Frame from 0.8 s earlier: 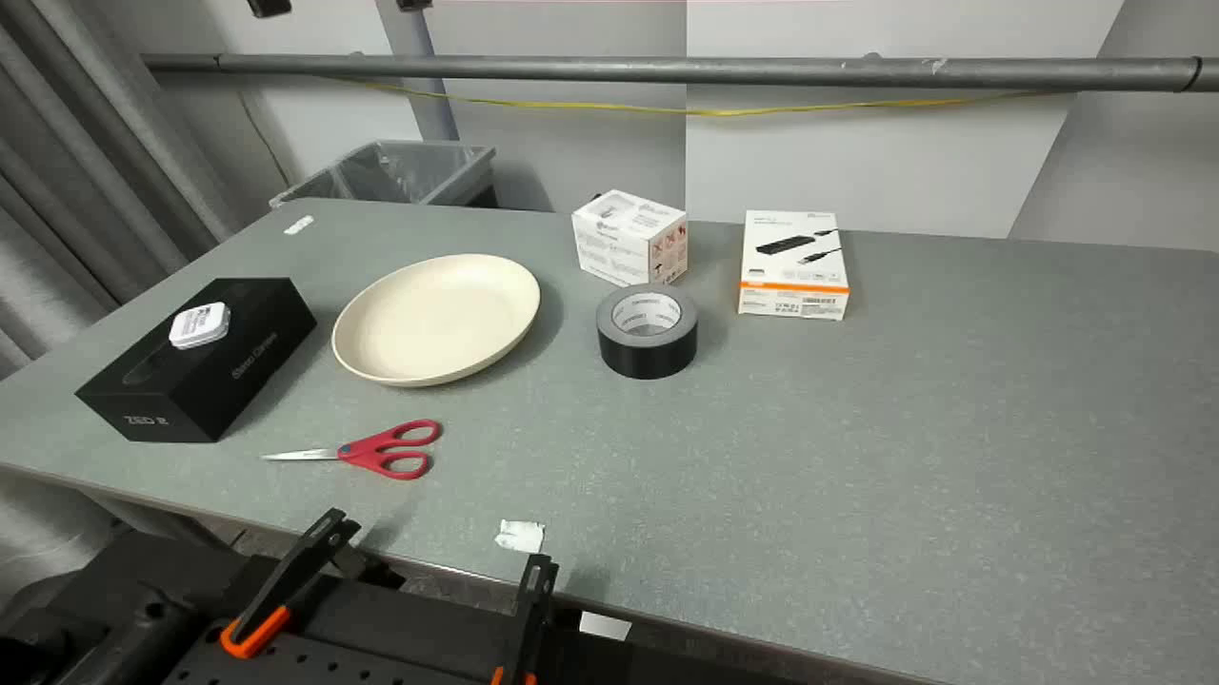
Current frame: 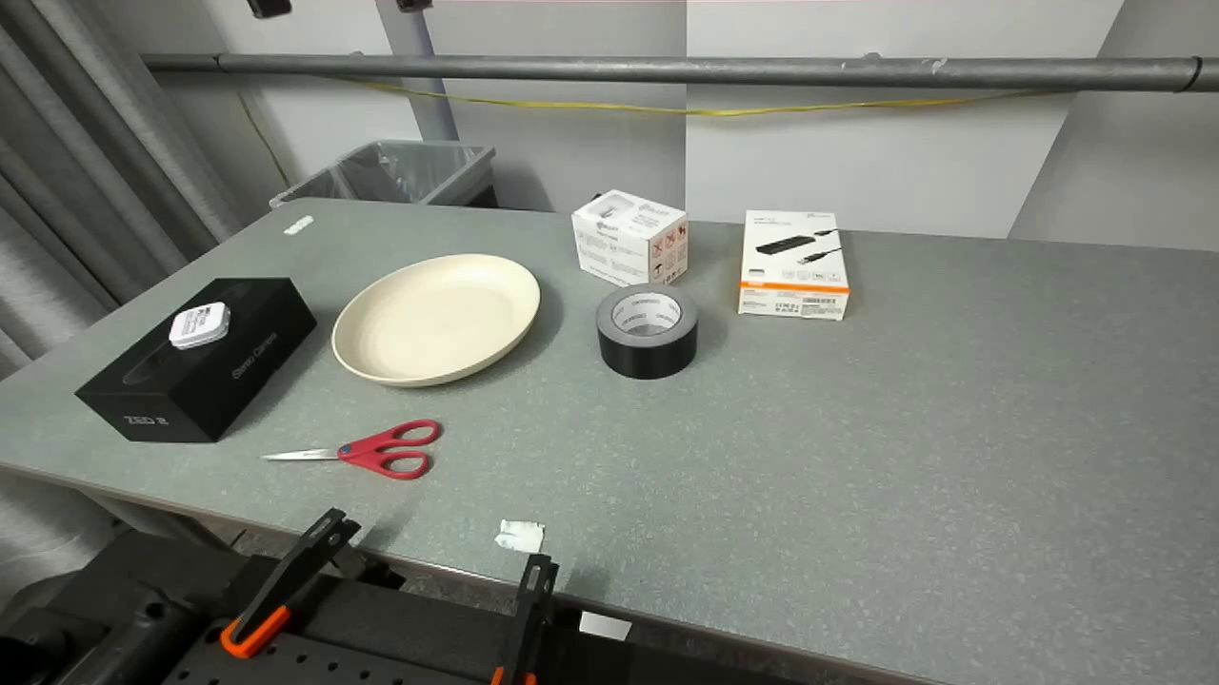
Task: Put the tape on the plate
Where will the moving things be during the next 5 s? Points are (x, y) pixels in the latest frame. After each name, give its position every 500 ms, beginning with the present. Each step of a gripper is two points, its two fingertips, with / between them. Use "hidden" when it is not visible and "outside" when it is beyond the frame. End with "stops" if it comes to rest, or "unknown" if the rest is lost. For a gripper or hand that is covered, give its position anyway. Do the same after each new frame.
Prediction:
black duct tape roll: (648, 331) (648, 331) (648, 331) (648, 331) (648, 331) (648, 331) (648, 331) (648, 331) (648, 331) (624, 307) (589, 278)
gripper: (417, 2)/(287, 12) (524, 78)/(417, 87) (607, 194)/(516, 194) (605, 187)/(515, 188) (632, 240)/(557, 236) (672, 282)/(607, 275) (663, 295)/(602, 288) (653, 300)/(592, 294) (639, 328)/(587, 322) (615, 321)/(598, 319) (562, 269)/(544, 268)

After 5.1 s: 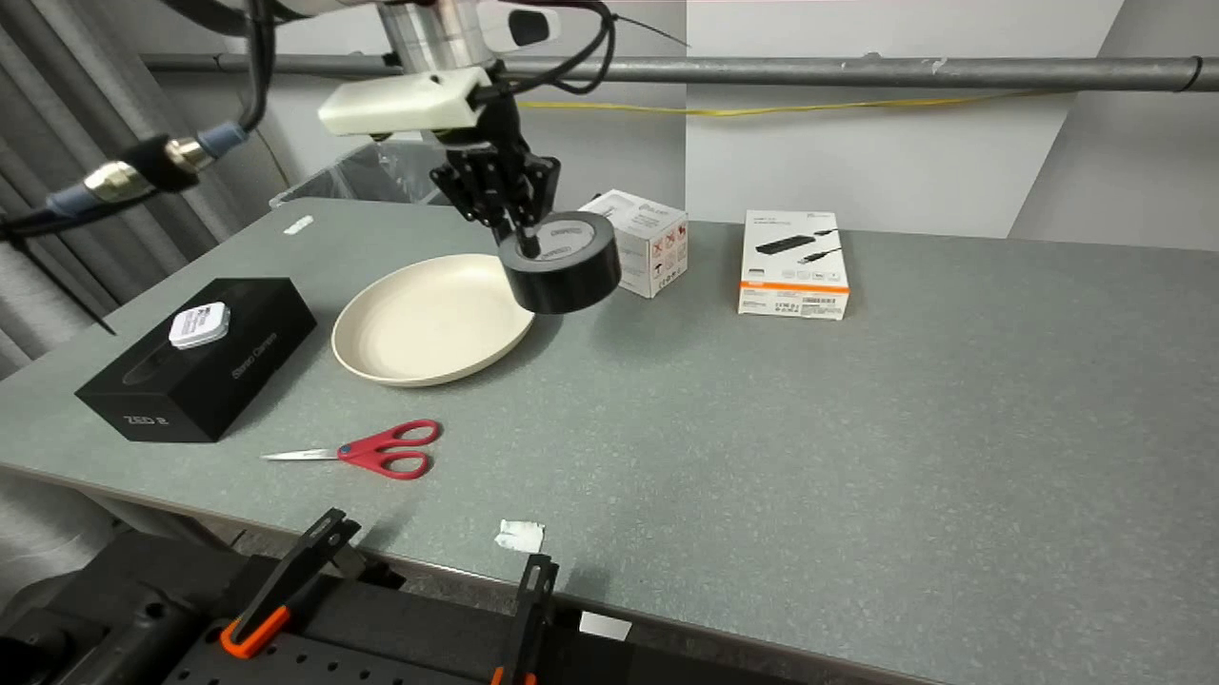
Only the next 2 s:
black duct tape roll: (560, 263) (483, 250) (469, 261) (457, 277) (446, 294)
gripper: (529, 254)/(510, 253) (455, 242)/(435, 243) (440, 256)/(420, 257) (408, 282)/(389, 286) (414, 301)/(396, 304)

